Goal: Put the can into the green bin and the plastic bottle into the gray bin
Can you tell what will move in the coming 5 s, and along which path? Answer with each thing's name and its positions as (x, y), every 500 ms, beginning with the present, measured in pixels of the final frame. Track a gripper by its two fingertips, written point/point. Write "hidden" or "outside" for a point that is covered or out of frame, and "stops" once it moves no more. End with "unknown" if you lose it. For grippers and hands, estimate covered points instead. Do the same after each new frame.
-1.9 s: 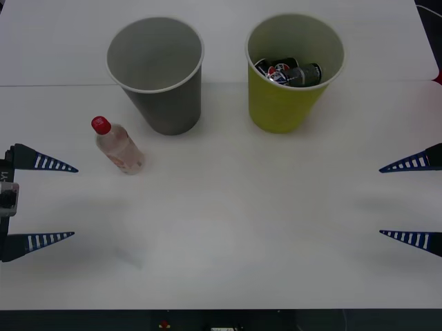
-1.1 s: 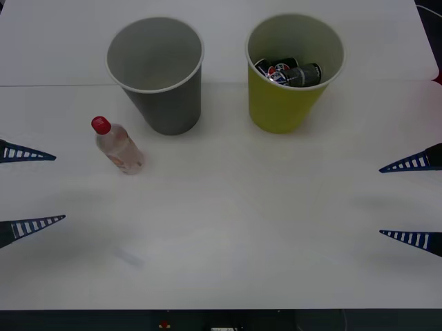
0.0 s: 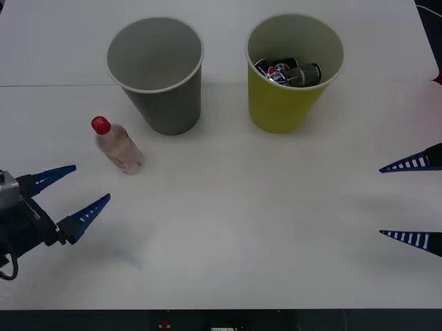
plastic bottle with red cap: (119, 147) (119, 147) (119, 147) (119, 147) (120, 146) (121, 145) (122, 144) (122, 145) (104, 148) (91, 134) (72, 110)
robot's left gripper: (106, 197)/(74, 170) (104, 181)/(67, 164) (117, 170)/(78, 157) (127, 164)/(89, 151) (137, 155)/(101, 144) (143, 148)/(109, 137) (132, 144)/(124, 141) (132, 146)/(126, 143) (116, 153)/(110, 148) (104, 141)/(98, 138) (85, 119)/(78, 115)

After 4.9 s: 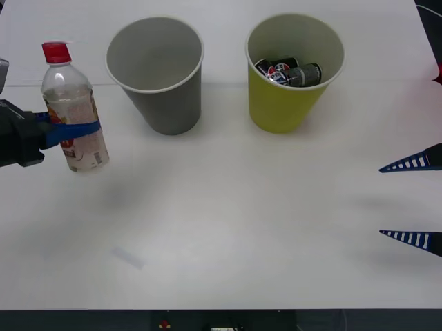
plastic bottle with red cap: (75, 113) (54, 90) (73, 50) (105, 19) (126, 21) (148, 48) (163, 86) (165, 96) stops
robot's left gripper: (88, 122)/(82, 118) (67, 102)/(61, 98) (75, 59)/(69, 55) (114, 30)/(107, 25) (139, 27)/(132, 22) (149, 35)/(130, 19) (159, 38)/(128, 8) (122, 64)/(100, 30) (82, 111)/(69, 67) (56, 172)/(50, 118) (44, 214)/(44, 155)

